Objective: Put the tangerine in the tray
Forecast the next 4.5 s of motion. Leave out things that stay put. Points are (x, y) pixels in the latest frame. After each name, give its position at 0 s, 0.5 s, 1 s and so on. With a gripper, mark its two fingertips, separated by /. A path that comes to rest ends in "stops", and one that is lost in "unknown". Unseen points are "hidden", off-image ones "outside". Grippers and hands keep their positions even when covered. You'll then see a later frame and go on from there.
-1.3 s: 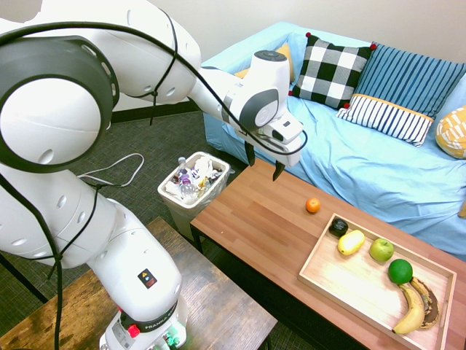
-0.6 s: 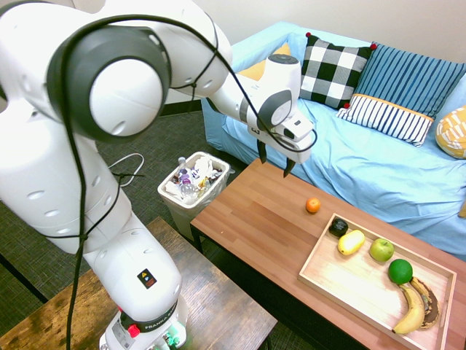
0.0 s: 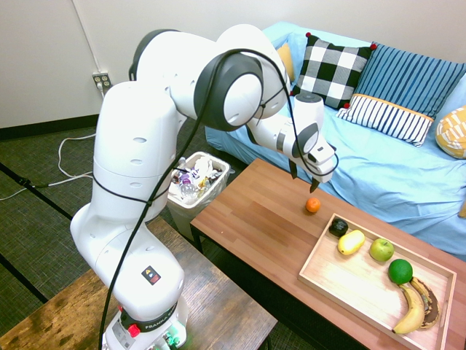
orange tangerine: (313, 206) (313, 206) (313, 206) (313, 206) (316, 202) (335, 213) (351, 245) (350, 267) (347, 271) (347, 271)
gripper: (312, 190)/(296, 177) (319, 203)/(306, 190) (320, 210)/(307, 198) (319, 212)/(307, 200) (318, 209)/(310, 201) (338, 210)/(330, 203) (357, 256)/(350, 246) (352, 274)/(345, 264) (350, 276)/(343, 267) (354, 277)/(342, 261)

